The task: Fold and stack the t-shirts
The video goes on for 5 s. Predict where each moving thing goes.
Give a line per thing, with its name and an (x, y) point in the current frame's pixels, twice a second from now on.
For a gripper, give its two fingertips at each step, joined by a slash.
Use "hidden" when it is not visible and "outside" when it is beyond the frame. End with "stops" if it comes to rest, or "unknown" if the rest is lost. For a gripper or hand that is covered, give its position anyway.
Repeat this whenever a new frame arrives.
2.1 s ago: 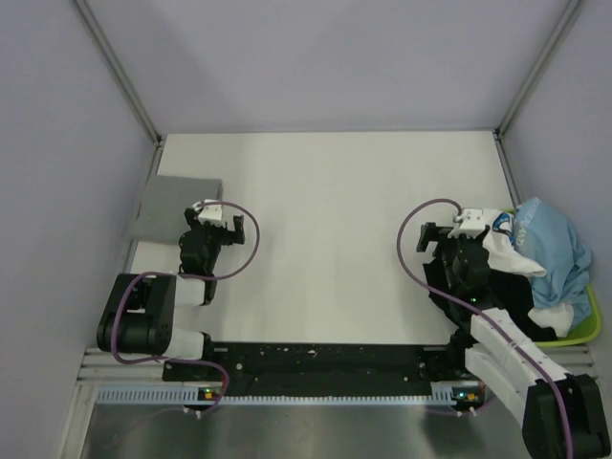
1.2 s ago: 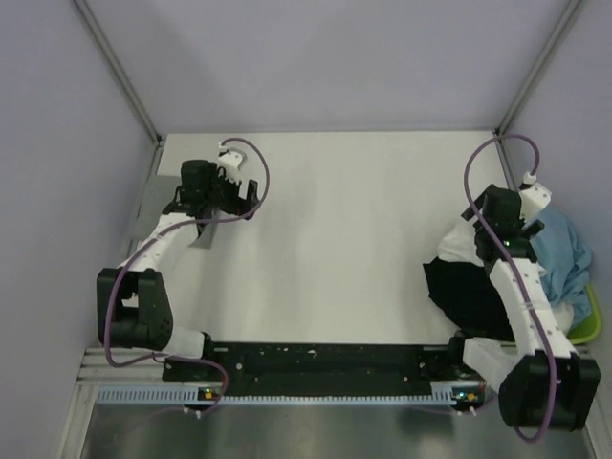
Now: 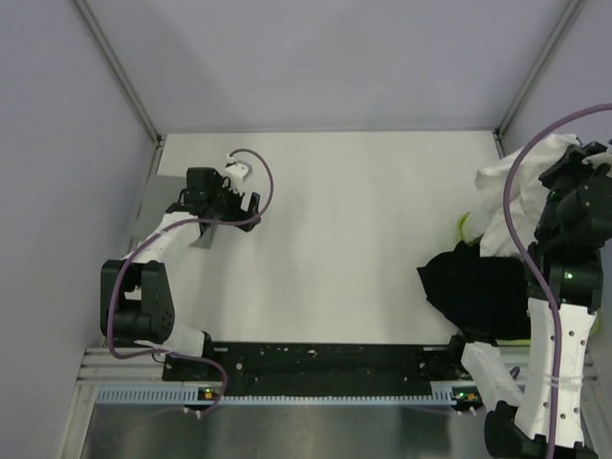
white t-shirt with blue daisy print: (526, 199) (489, 163) (331, 218) (302, 231) (302, 231) (312, 206) (314, 191) (301, 186) (286, 169) (334, 214) (333, 229)
robot's left gripper: (236, 207)/(260, 220) (232, 207)/(257, 219) (182, 182)/(213, 190) (219, 190)/(237, 201) (243, 258)/(253, 279) (227, 224)/(227, 224) (158, 126)/(158, 126) (124, 122)/(124, 122) (170, 116)/(170, 116) (335, 269)/(331, 302) (253, 200)/(269, 228)
robot's right gripper: (577, 144)/(578, 145) (519, 48)/(521, 48) (282, 182)/(289, 173) (328, 200)/(353, 185) (355, 231)/(373, 226) (377, 183)/(379, 182) (465, 124)/(467, 124) (390, 80)/(392, 79) (359, 71)/(360, 70) (363, 120)/(365, 119) (366, 133)/(400, 128)

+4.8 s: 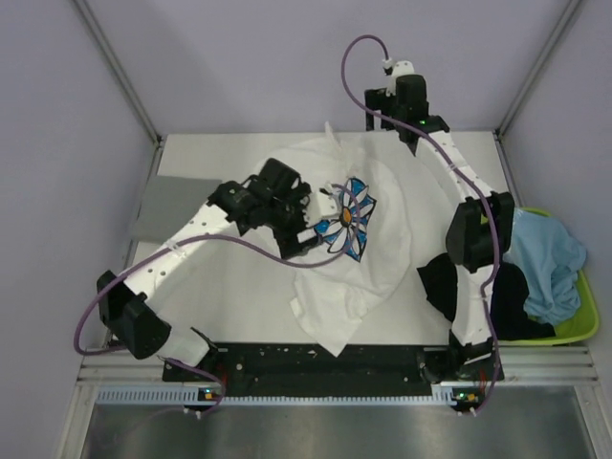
white t-shirt with blue daisy print: (333, 229) (333, 229) (333, 229) (333, 227) (331, 218) (327, 225) (324, 226) (316, 225) (324, 210) stops
robot's left gripper: (298, 219)/(306, 253) (225, 189)/(244, 213) (247, 201)/(249, 229) (248, 216)/(248, 216) (225, 173)/(225, 173) (163, 161)/(163, 161) (181, 143)/(181, 143) (243, 139)/(243, 139) (258, 131)/(258, 131) (247, 110)/(265, 134) (224, 206)/(229, 232)
robot's right gripper: (366, 118)/(398, 112) (320, 248)/(336, 218) (346, 343)/(333, 313) (334, 327)/(334, 326) (354, 217)/(354, 216) (468, 132)/(470, 130) (426, 89)/(428, 87) (399, 101)/(400, 101) (400, 102)/(401, 102) (389, 105)/(419, 91) (343, 243)/(347, 214)

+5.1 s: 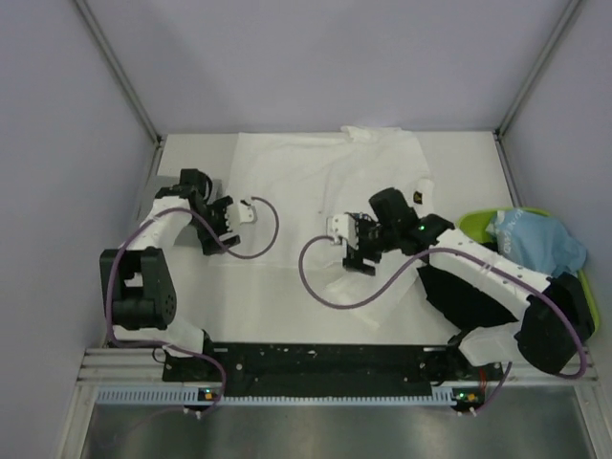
white t-shirt with blue daisy print: (327, 212) (327, 213) (326, 217) (327, 223) (325, 216) (325, 201) stops
robot's left gripper: (221, 225)/(225, 251) (222, 236)/(225, 257) (221, 258)/(221, 258) (219, 281)/(219, 281) (221, 251)/(221, 251) (221, 224)/(221, 224) (224, 216)/(224, 216) (215, 191)/(226, 205) (223, 212)/(232, 230) (223, 224)/(228, 239) (225, 239)/(225, 239)
robot's right gripper: (346, 268)/(347, 240) (377, 325)/(371, 299) (385, 319)/(384, 318) (414, 321)/(413, 319) (396, 254)/(396, 253) (401, 191)/(401, 190) (410, 188)/(410, 187) (405, 183)/(406, 182) (397, 171)/(412, 155) (406, 217)/(428, 217) (423, 242)/(424, 242)

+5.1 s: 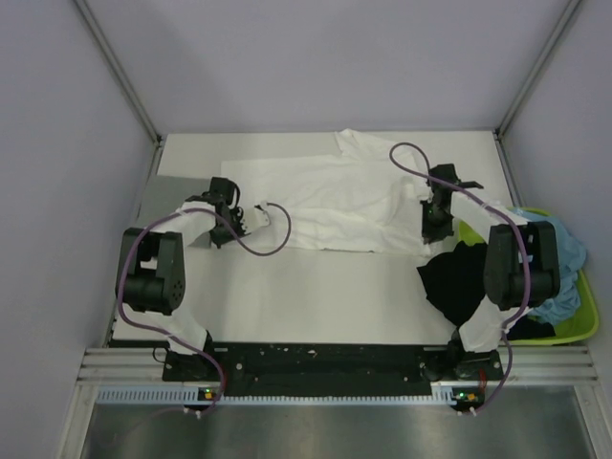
white t-shirt with blue daisy print: (325, 199) (331, 201) (336, 203) stops
robot's left gripper: (224, 242)/(224, 242) (223, 263)/(223, 263) (221, 265)/(225, 277) (232, 211)/(239, 221) (231, 233)/(240, 240) (229, 239)/(238, 247) (229, 239)/(238, 247) (228, 239)/(238, 247) (227, 240)/(237, 248) (226, 241)/(237, 250) (222, 239)/(235, 251)
robot's right gripper: (427, 242)/(429, 242) (444, 245)/(445, 245) (440, 245)/(453, 246) (409, 207)/(427, 204) (390, 230)/(400, 222) (398, 228)/(402, 225) (400, 227)/(405, 222) (404, 223)/(405, 222) (390, 199)/(390, 198) (375, 185)/(376, 184) (365, 179)/(380, 160)

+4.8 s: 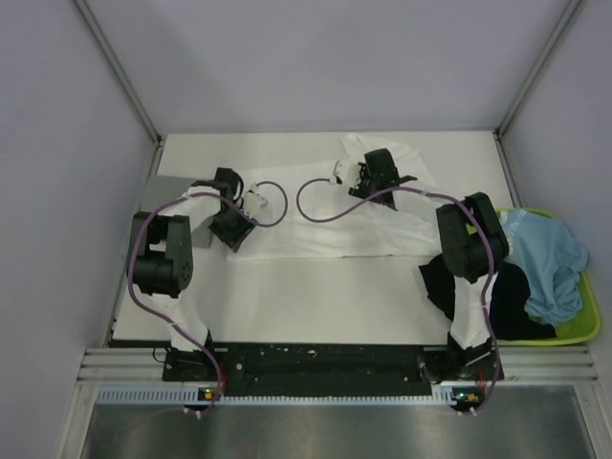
white t-shirt with blue daisy print: (339, 206) (339, 206) (339, 207) (337, 216) (337, 222) (337, 222) (337, 222) (337, 222) (337, 221) (334, 230) (330, 241)
robot's left gripper: (225, 241)/(236, 251) (226, 236)/(237, 254) (230, 264)/(231, 266) (232, 294)/(233, 296) (233, 199)/(244, 217) (229, 183)/(243, 197) (232, 196)/(244, 206) (241, 202)/(241, 202) (239, 198)/(239, 198) (240, 210)/(240, 210) (235, 241)/(235, 241)
robot's right gripper: (370, 192)/(375, 178) (395, 179)/(419, 173) (430, 236)/(442, 237) (440, 240)/(447, 241) (402, 166)/(424, 164) (370, 145)/(381, 150) (364, 155)/(374, 163) (358, 156)/(360, 159) (357, 156)/(358, 157) (400, 152)/(400, 152) (426, 192)/(427, 193)

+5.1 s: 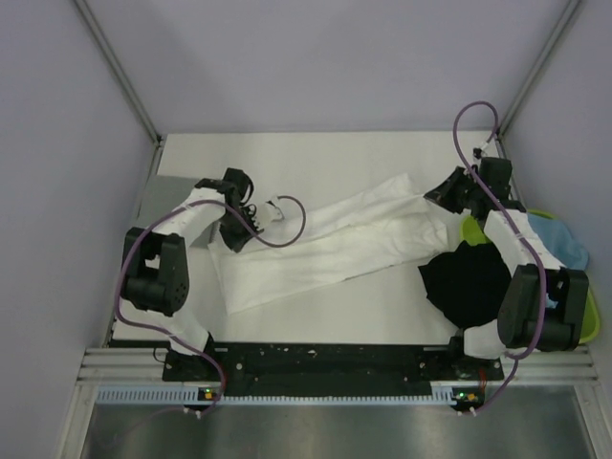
robot's left gripper: (239, 251)/(239, 251) (232, 255)/(236, 269) (327, 219)/(329, 234) (274, 231)/(281, 246) (231, 265)/(240, 279) (225, 271)/(231, 279) (228, 275)/(228, 275) (228, 275)/(228, 275) (226, 273)/(226, 273) (218, 266)/(218, 266) (226, 246)/(232, 256)
robot's right gripper: (426, 195)/(427, 196) (425, 198)/(426, 199) (423, 176)/(425, 178) (407, 182)/(421, 181) (377, 231)/(384, 222) (380, 229)/(385, 222) (378, 225)/(383, 218) (381, 225)/(383, 221) (384, 226)/(384, 225) (381, 245)/(381, 244) (366, 224)/(376, 217)

